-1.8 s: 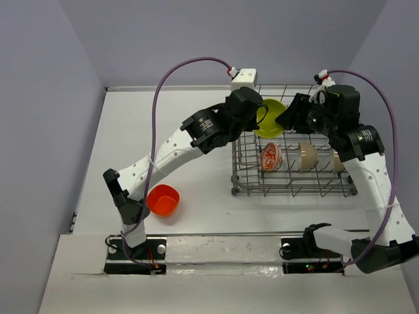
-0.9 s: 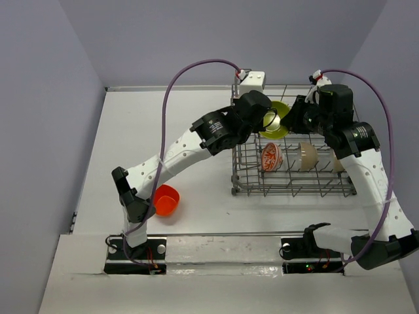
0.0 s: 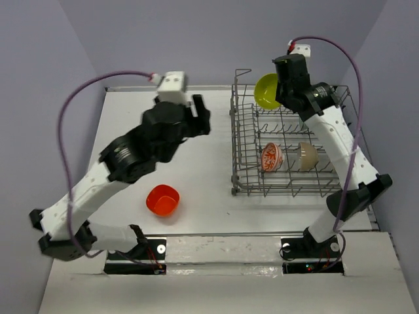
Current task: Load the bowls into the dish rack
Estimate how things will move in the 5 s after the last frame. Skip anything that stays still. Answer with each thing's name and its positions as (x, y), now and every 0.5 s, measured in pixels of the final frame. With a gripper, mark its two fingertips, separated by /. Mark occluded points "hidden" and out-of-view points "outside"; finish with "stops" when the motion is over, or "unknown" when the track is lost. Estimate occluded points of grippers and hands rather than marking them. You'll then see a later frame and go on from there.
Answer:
lime green bowl: (270, 92) (279, 90) (283, 96) (294, 102) (294, 106) (295, 109) (291, 113) (289, 116) stops
robot's left gripper: (189, 112)/(211, 113) (149, 140)/(171, 139) (149, 146)/(170, 145) (149, 145)/(171, 144) stops
robot's right gripper: (289, 91)/(290, 91) (293, 86)/(294, 86) (291, 90)/(292, 90) (302, 98)/(303, 98) (302, 99)/(302, 99) (301, 102)/(302, 101) (299, 106)/(299, 106) (296, 109)/(297, 109) (294, 111)/(298, 108) (291, 112)/(296, 109) (285, 111)/(291, 109)

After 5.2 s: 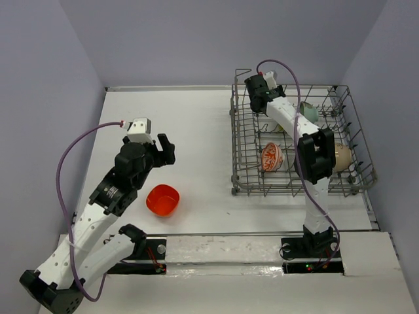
orange square bowl: (162, 200) (162, 200) (162, 200) (162, 200) (163, 200) (164, 200) (164, 199) (167, 196) (178, 180) (246, 99) (278, 98)
robot's left gripper: (151, 146)/(173, 145) (141, 146)/(162, 142) (111, 149)/(130, 138) (104, 153)/(121, 140) stops
robot's right gripper: (282, 110)/(289, 108) (277, 93)/(290, 93) (207, 171)/(218, 163) (174, 216)/(183, 204) (153, 220)/(162, 209) (152, 221)/(160, 210) (153, 218)/(160, 209) (159, 212)/(160, 210) (163, 193)/(163, 193) (229, 102)/(229, 102) (267, 90)/(267, 90)

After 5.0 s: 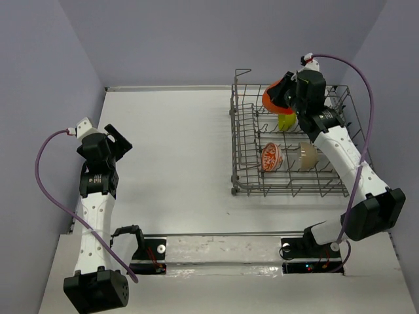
orange square bowl: (278, 97) (267, 108) (255, 115) (249, 120) (247, 125) stops
robot's right gripper: (267, 90)/(267, 90) (260, 100)/(260, 100) (251, 109)/(251, 109) (248, 112)/(248, 112) (246, 117)/(246, 117) (244, 117)/(244, 117) (244, 116)/(244, 116) (244, 118)/(244, 118) (244, 118)/(244, 119) (245, 121)/(246, 123) (247, 121)/(249, 124)

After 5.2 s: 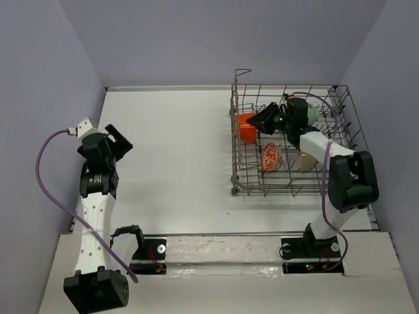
robot's right gripper: (249, 121)/(250, 123) (251, 120)/(253, 122) (254, 118)/(256, 120) (257, 116)/(259, 118) (258, 115)/(261, 118) (261, 115)/(264, 117) (265, 123)/(267, 125) (264, 124)/(267, 126) (260, 124)/(264, 125) (259, 126)/(264, 127) (258, 127)/(265, 128)

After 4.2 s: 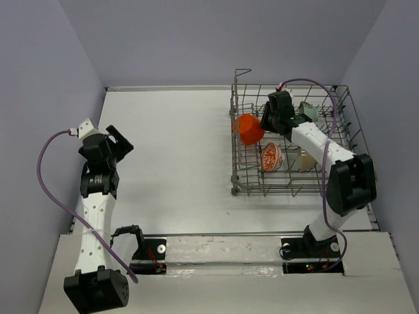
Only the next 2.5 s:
robot's left gripper: (107, 152)/(125, 140) (107, 152)/(125, 140) (107, 152)/(125, 140) (116, 146)/(135, 135) (147, 110)/(169, 109) (191, 116)/(217, 119)
robot's right gripper: (260, 125)/(264, 126) (259, 128)/(264, 129) (258, 126)/(266, 128) (270, 109)/(292, 113) (274, 118)/(294, 118) (275, 125)/(294, 125)

